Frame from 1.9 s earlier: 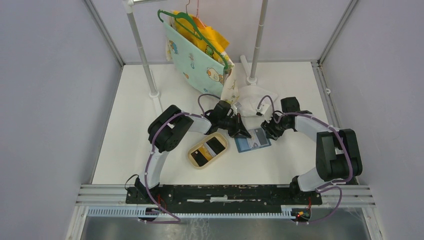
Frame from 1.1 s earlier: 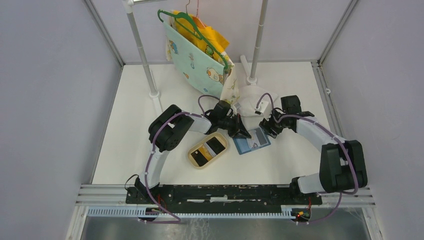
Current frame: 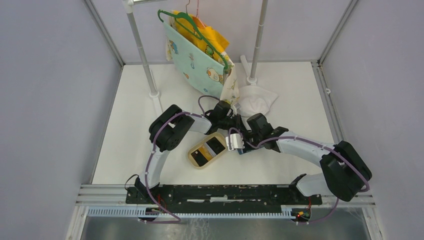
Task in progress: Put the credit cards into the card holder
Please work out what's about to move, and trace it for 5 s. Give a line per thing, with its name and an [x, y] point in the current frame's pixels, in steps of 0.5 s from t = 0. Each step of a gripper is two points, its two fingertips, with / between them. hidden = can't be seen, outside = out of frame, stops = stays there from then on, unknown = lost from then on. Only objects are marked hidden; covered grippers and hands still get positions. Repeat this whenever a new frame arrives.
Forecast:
robot's left gripper: [250, 138]/[251, 138] [250, 139]/[251, 138] [250, 139]/[252, 137] [250, 138]/[253, 137] [242, 136]/[254, 132] [229, 121]/[242, 123] [201, 121]/[217, 124] [196, 145]/[203, 142] [200, 150]/[206, 146] [206, 147]/[209, 145] [205, 148]/[210, 145]
robot's right gripper: [242, 144]/[242, 144] [245, 143]/[245, 143] [250, 140]/[250, 140] [252, 139]/[252, 139] [257, 134]/[257, 133] [252, 127]/[254, 112] [243, 138]/[246, 119] [240, 140]/[243, 124] stops

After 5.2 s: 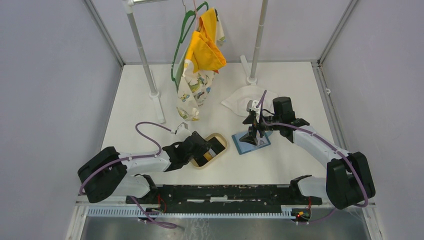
robot's left gripper: [205, 148]/[210, 144] [208, 145]/[212, 141] [213, 140]/[216, 137] [215, 143]/[219, 138] [217, 141]/[221, 138] [218, 139]/[221, 136] [215, 144]/[218, 141] [212, 143]/[215, 141] [209, 144]/[211, 143] [208, 144]/[208, 144] [206, 144]/[206, 144]

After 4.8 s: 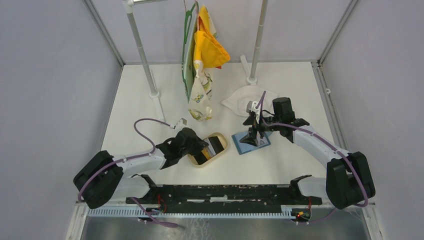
silver credit card: [209, 148] [207, 147] [208, 145] [218, 139] [224, 138] [226, 139] [227, 139] [229, 141] [230, 142] [231, 141] [243, 133]
robot's left gripper: [207, 144]/[207, 144] [202, 145]/[202, 145] [204, 140]/[204, 140] [215, 137]/[215, 137] [221, 136]/[221, 136] [221, 136]/[224, 138] [226, 140]/[226, 140] [227, 141]/[227, 141] [229, 142]/[229, 142] [228, 141]/[229, 142] [213, 132]/[223, 135]
robot's right gripper: [240, 140]/[243, 124] [240, 141]/[243, 125] [236, 148]/[236, 132] [228, 151]/[228, 140] [226, 145]/[226, 141] [226, 144]/[226, 144] [227, 145]/[226, 144] [230, 140]/[229, 133] [230, 137]/[229, 134] [230, 135]/[230, 135] [241, 126]/[241, 126]

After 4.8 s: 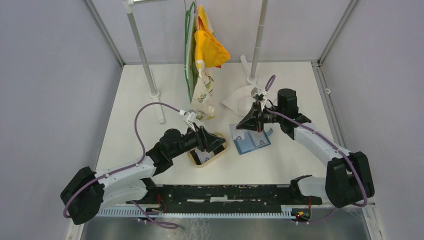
silver credit card: [238, 132] [250, 136] [256, 138] [257, 138] [258, 138] [258, 138] [257, 139] [256, 139] [256, 139] [253, 141] [251, 142]
robot's left gripper: [218, 136]/[225, 139] [223, 136]/[232, 137] [245, 141]/[247, 142] [241, 145]/[241, 145] stops
robot's right gripper: [237, 126]/[237, 126] [250, 129]/[250, 129] [255, 130]/[255, 130] [255, 132]/[255, 132] [258, 130]/[258, 130] [258, 130]/[258, 130] [257, 131]/[257, 131] [257, 132]/[257, 132] [256, 131]/[256, 131] [253, 134]/[253, 134] [253, 134]/[253, 134]

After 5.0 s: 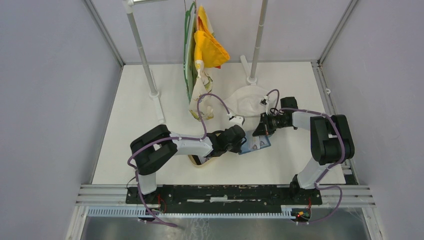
robot's left gripper: [240, 145]/[240, 145] [240, 145]/[240, 145] [240, 145]/[240, 145] [244, 143]/[247, 144] [256, 139]/[257, 139] [260, 139]/[260, 139] [260, 138]/[260, 138] [257, 139]/[257, 139] [252, 139]/[252, 139] [249, 139]/[251, 139] [245, 138]/[248, 138]

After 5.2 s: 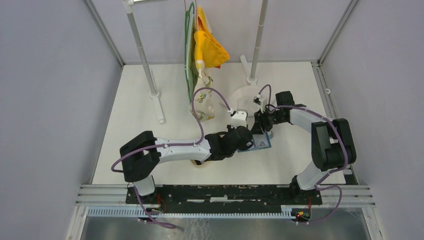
robot's left gripper: [243, 136]/[247, 137] [245, 139]/[249, 140] [237, 136]/[245, 137] [234, 135]/[241, 135] [235, 128]/[243, 128] [240, 139]/[246, 139] [239, 139]/[247, 139] [237, 139]/[245, 138] [239, 139]/[245, 139] [241, 139]/[248, 138] [245, 139]/[250, 139]
robot's right gripper: [250, 133]/[253, 129] [252, 134]/[253, 134] [250, 138]/[250, 138] [250, 126]/[251, 123] [250, 136]/[252, 132] [253, 138]/[253, 137] stops

